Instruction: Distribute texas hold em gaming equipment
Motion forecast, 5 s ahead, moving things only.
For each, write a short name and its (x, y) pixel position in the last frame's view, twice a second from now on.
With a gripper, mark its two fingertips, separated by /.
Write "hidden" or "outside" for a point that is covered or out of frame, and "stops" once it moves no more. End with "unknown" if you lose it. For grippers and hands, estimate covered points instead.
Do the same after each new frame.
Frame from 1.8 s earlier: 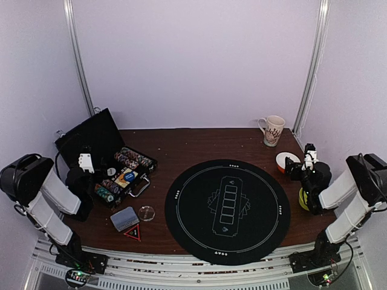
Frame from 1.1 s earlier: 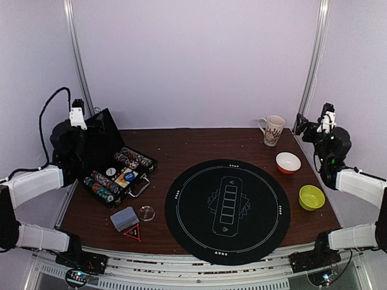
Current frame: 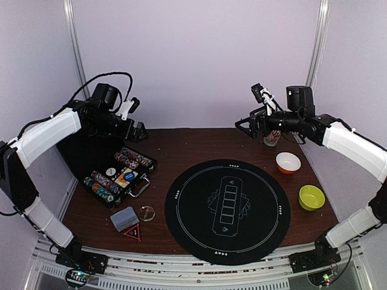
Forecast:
clear round dealer button: (146, 213) (146, 213) (146, 213) (146, 213) (146, 213) (146, 213) (146, 213) (146, 213) (146, 213) (148, 213) (157, 205)
left gripper: (148, 135)/(139, 138) (156, 160)/(147, 163) (147, 167)/(137, 170) (133, 166)/(121, 168) (142, 180)/(130, 182) (158, 206)/(147, 204) (156, 212)/(146, 206) (152, 218)/(142, 209) (150, 218)/(142, 209) (151, 218)/(145, 209) (160, 210)/(153, 203)
right gripper: (235, 124)/(240, 125) (234, 130)/(241, 131) (232, 135)/(239, 135) (230, 138)/(238, 139) (230, 140)/(238, 141) (230, 143)/(238, 144) (230, 145)/(238, 145) (230, 145)/(238, 145) (230, 145)/(238, 145) (231, 144)/(239, 144) (234, 140)/(242, 141)

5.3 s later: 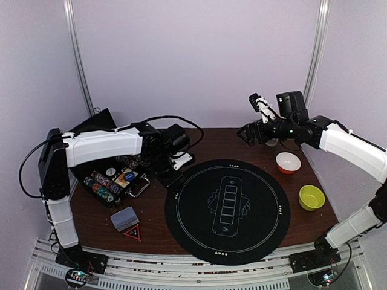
clear round dealer button: (174, 186) (183, 194) stops
left gripper: (177, 188)/(170, 185) (188, 199)/(180, 194) (180, 187)/(169, 183) (131, 146)/(120, 148) (131, 157)/(120, 158) (134, 169)/(122, 169) (134, 173)/(122, 172) (133, 173)/(121, 172) (131, 175)/(119, 173) stops
right gripper: (237, 133)/(244, 134) (248, 126)/(256, 128) (248, 128)/(255, 130) (248, 129)/(255, 131) (248, 131)/(255, 133) (247, 134)/(255, 135) stops

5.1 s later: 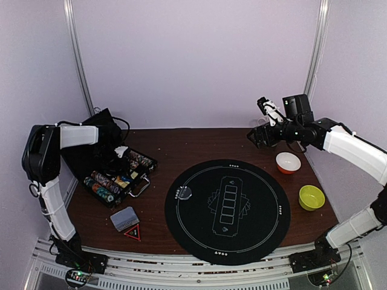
blue small blind button: (124, 177) (122, 176) (122, 174) (128, 165) (149, 142) (198, 113) (203, 118) (203, 119) (204, 118) stops
orange big blind button: (123, 178) (122, 177) (122, 175) (128, 166) (150, 143) (200, 116) (204, 121) (205, 122) (205, 121) stops
left gripper: (128, 175)/(117, 173) (123, 173)/(116, 173) (122, 171)/(117, 172) (127, 161)/(124, 164) (147, 139)/(145, 142) (195, 111)/(194, 113) (200, 116)/(200, 118) (200, 124)/(200, 127) (201, 132)/(202, 138) (204, 122)/(207, 128) (207, 123)/(208, 125)
right gripper: (247, 135)/(254, 137) (247, 135)/(254, 137) (246, 136)/(253, 137) (241, 132)/(247, 134) (229, 121)/(230, 124) (210, 117)/(210, 120) (207, 121)/(207, 123) (207, 122)/(207, 123) (208, 120)/(208, 122) stops

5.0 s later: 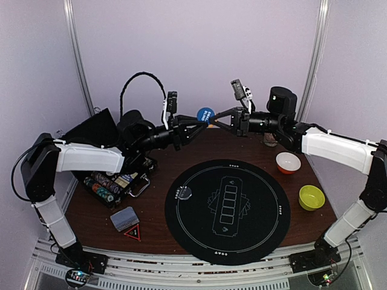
blue small blind button: (206, 116) (213, 120) (214, 139) (213, 153) (214, 162) (214, 166) (213, 166) (211, 151) (209, 136) (210, 136) (213, 162)
orange big blind button: (207, 119) (213, 122) (215, 141) (214, 156) (214, 165) (214, 169) (213, 169) (210, 154) (208, 139) (209, 140) (212, 164)
left gripper: (206, 123)/(207, 125) (213, 125)/(213, 127) (211, 142)/(211, 145) (210, 156)/(209, 159) (211, 165)/(210, 167) (211, 169)/(210, 171) (210, 169)/(209, 171) (206, 159)/(209, 165) (204, 149)/(209, 156) (206, 145)/(206, 148) (209, 167)/(208, 169)
right gripper: (210, 118)/(210, 121) (216, 121)/(216, 124) (219, 133)/(219, 136) (215, 147)/(215, 149) (214, 157)/(214, 159) (215, 162)/(215, 164) (216, 166)/(216, 168) (214, 153)/(214, 155) (211, 139)/(211, 142) (212, 140)/(212, 142) (215, 164)/(216, 166)

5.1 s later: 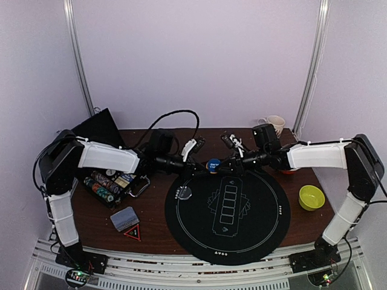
blue small blind button: (213, 165) (216, 178) (220, 180) (228, 156) (238, 140) (245, 138) (245, 140) (245, 142) (243, 146) (235, 155) (232, 164)
orange big blind button: (213, 167) (212, 178) (209, 179) (203, 157) (189, 141) (180, 137) (182, 139) (184, 141) (185, 141) (179, 133) (179, 133)
left gripper: (209, 170)/(209, 172) (209, 180)/(209, 182) (206, 182)/(206, 184) (200, 161)/(200, 163) (188, 146)/(187, 148) (179, 142)/(178, 144) (181, 144)/(180, 146) (183, 146)/(182, 148) (183, 146)/(183, 147) (179, 138)/(178, 140) (178, 139)/(177, 141)
right gripper: (216, 167)/(216, 169) (218, 180)/(219, 182) (222, 182)/(222, 183) (228, 158)/(228, 160) (237, 143)/(238, 145) (244, 142)/(245, 144) (244, 143)/(245, 145) (244, 145)/(245, 147) (242, 148)/(243, 150) (234, 158)/(236, 159) (228, 162)/(230, 163)

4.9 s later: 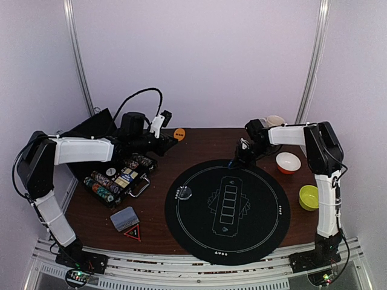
orange big blind button: (179, 134) (180, 129) (180, 123) (179, 120) (178, 119) (181, 121) (239, 151) (266, 189) (277, 210) stops
left gripper: (178, 140)/(177, 142) (179, 135)/(178, 137) (180, 130)/(179, 132) (179, 126)/(179, 128) (178, 126)/(178, 128) (177, 127)/(177, 129) (180, 134)/(180, 137) (170, 137)/(169, 140) (165, 137)/(162, 141) (158, 134)/(152, 137) (136, 123)/(131, 125)
right gripper: (231, 166)/(233, 167) (217, 149)/(218, 151) (203, 132)/(204, 135) (194, 114)/(194, 117) (182, 116)/(182, 119) (182, 119)/(182, 121) (239, 149)/(239, 151) (265, 187)/(266, 188) (274, 205)/(276, 206) (256, 163)/(263, 167) (232, 123)/(239, 125)

